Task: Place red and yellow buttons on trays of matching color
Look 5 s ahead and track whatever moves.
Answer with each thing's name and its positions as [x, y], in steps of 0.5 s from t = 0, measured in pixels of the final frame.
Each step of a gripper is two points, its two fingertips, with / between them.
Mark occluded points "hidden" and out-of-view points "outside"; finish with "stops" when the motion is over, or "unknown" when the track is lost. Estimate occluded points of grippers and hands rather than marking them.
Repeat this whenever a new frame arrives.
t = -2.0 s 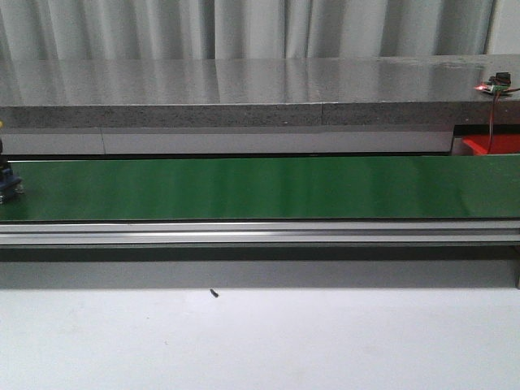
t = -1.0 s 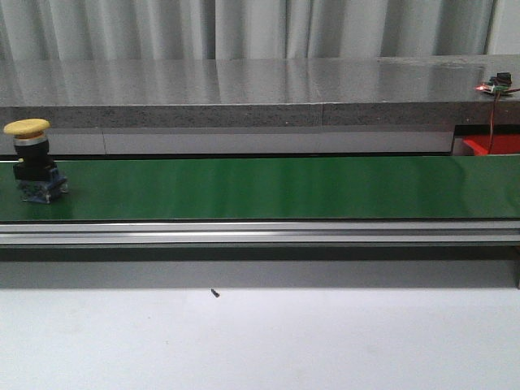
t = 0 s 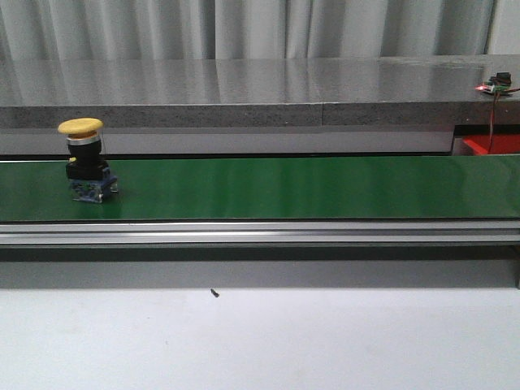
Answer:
yellow push button: [88, 161] [116, 160] [148, 160] [173, 160] [200, 160] [225, 159] [249, 159] [277, 159] [300, 158] [325, 158] [344, 160]
yellow push button: hidden hidden hidden hidden hidden hidden [0, 168] [8, 164] [25, 163] [48, 163] [76, 163]
robot's right gripper: outside outside outside outside outside outside outside [506, 30]/outside [373, 78]/[423, 80] [303, 129]/[354, 132] [313, 153]/[341, 153]

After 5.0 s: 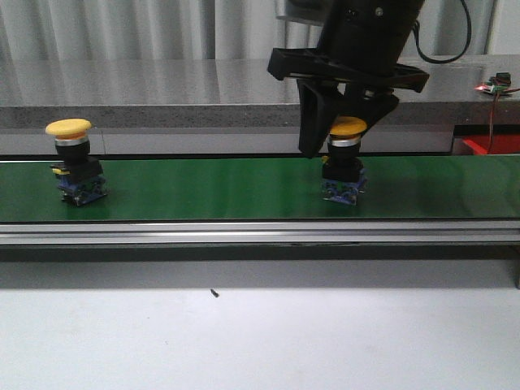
yellow push button: [344, 160] [418, 90] hidden hidden hidden hidden hidden hidden hidden hidden hidden
yellow push button: [76, 163] [98, 163] [124, 162] [152, 162] [178, 161] [204, 161] [229, 161] [253, 160] [280, 160] [304, 160] [326, 160]
robot's right gripper: [313, 153]/[341, 153] [415, 65]/[446, 69] outside outside outside outside outside [518, 109]/outside [402, 135]/[443, 128] [355, 157]/[387, 144] [310, 161]/[347, 154]

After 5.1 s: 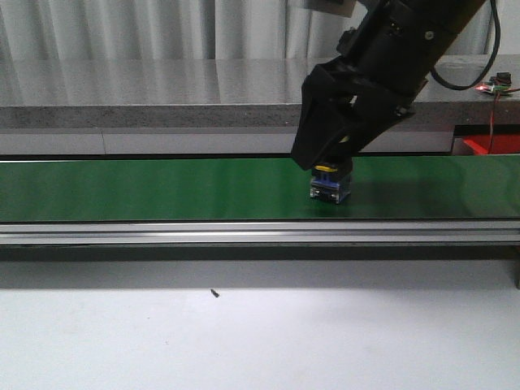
robot's right gripper: [309, 161]/[345, 155] [320, 156]/[342, 153] [477, 99]/[504, 101] outside outside outside outside outside outside outside outside

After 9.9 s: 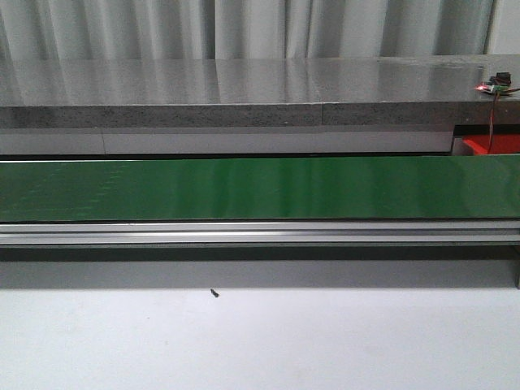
red push button: hidden hidden hidden hidden [2, 150] [16, 147] [41, 147] [63, 147] [83, 147] [107, 146] [126, 146]

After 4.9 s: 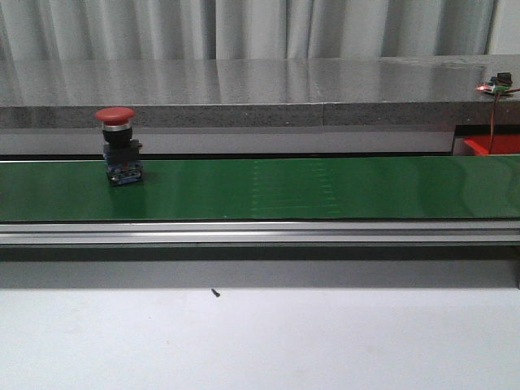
red push button: [120, 146] [143, 146] [165, 146] [187, 146] [209, 145] [230, 145] [249, 145] [267, 145] hidden hidden hidden
red push button: hidden hidden hidden hidden [3, 149] [14, 145] [33, 145] [51, 145] [73, 145] [96, 145] [121, 144]
robot's right gripper: outside outside outside outside outside [306, 39]/[351, 50] [247, 104]/[297, 106] [242, 136]/[276, 135] [278, 102]/[305, 102] [495, 26]/outside outside

